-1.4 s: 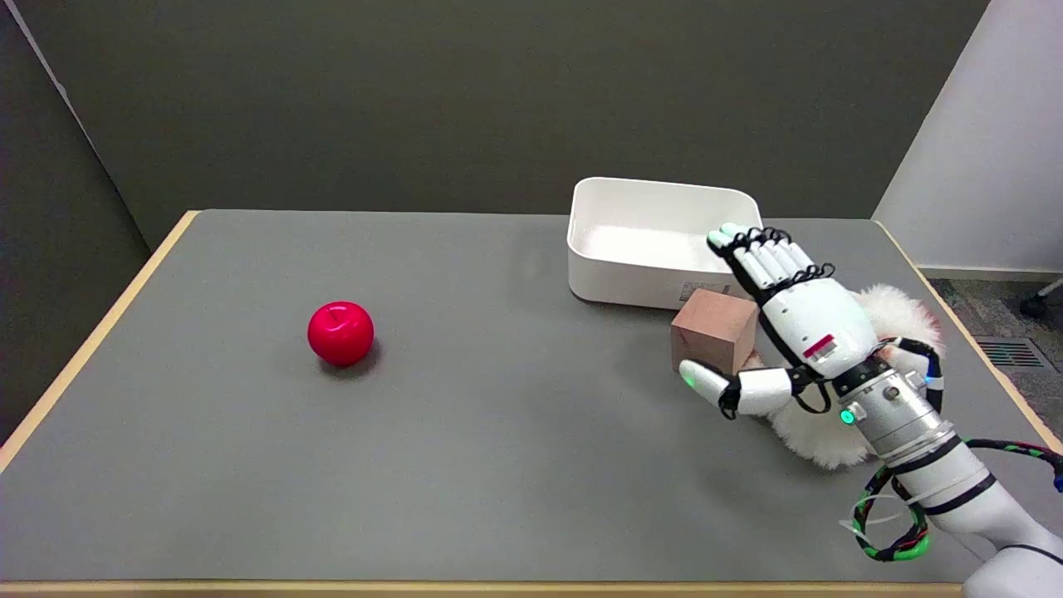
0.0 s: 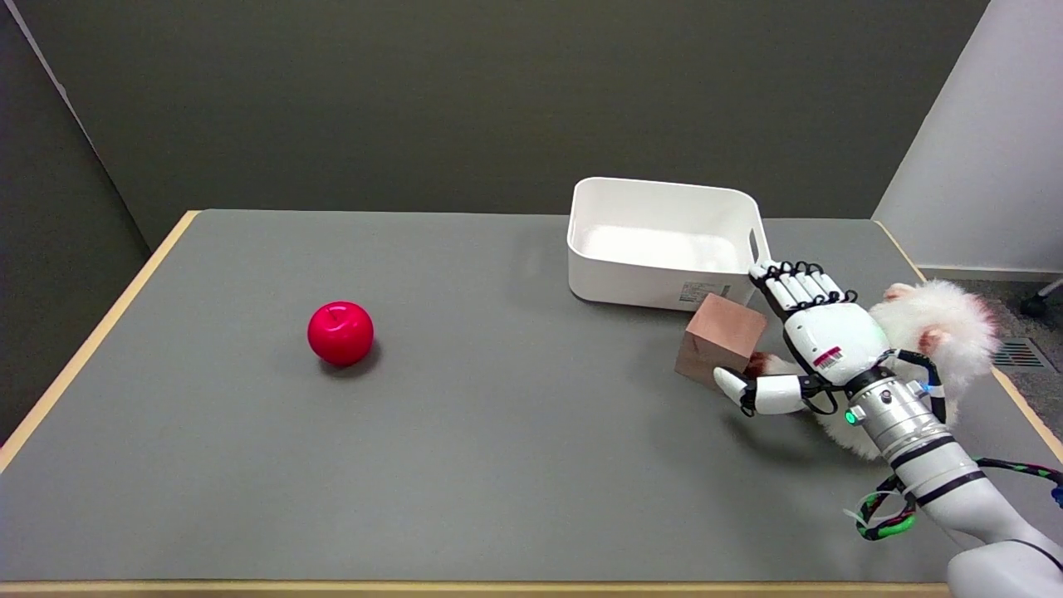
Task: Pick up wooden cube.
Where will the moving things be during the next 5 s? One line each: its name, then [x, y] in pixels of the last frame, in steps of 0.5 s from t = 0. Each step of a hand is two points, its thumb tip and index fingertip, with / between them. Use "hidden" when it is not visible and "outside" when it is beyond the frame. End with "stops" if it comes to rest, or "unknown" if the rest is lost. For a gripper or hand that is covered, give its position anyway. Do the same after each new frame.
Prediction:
white five-fingered robot hand: [718, 374]/[752, 272] [715, 373]/[750, 276] [712, 370]/[748, 277] [714, 366]/[751, 276] [716, 364]/[756, 278] [711, 364]/[753, 284] [705, 361]/[748, 287] [702, 357]/[740, 288] [696, 358]/[733, 289] [689, 363]/[736, 292] [684, 352]/[738, 276]

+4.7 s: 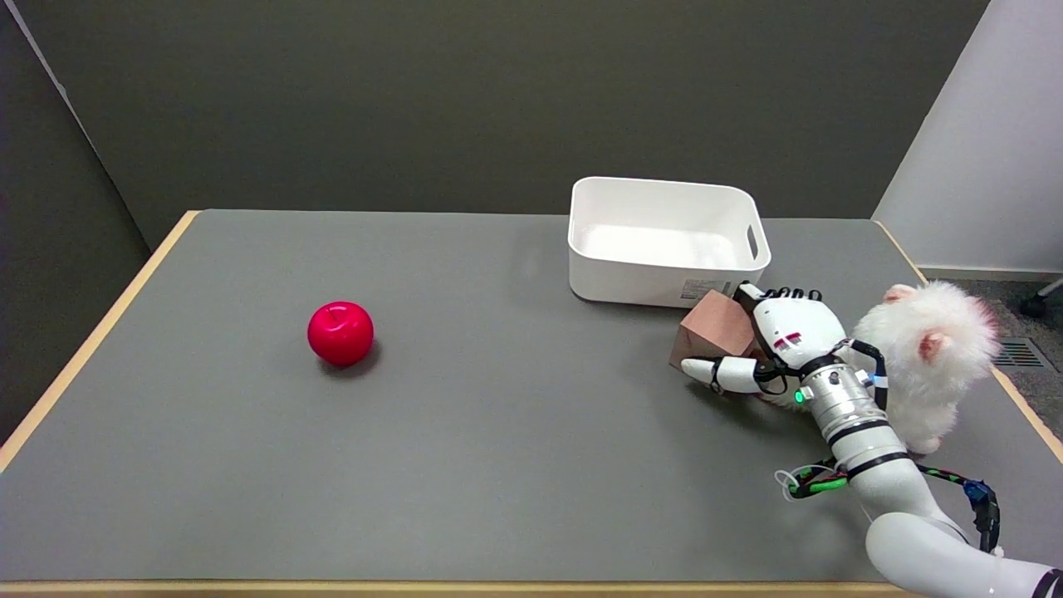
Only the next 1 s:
wooden cube: [714, 337] [713, 311] [706, 269]
white five-fingered robot hand: [686, 365]/[737, 292] [683, 344]/[739, 266] [673, 312]/[736, 218]

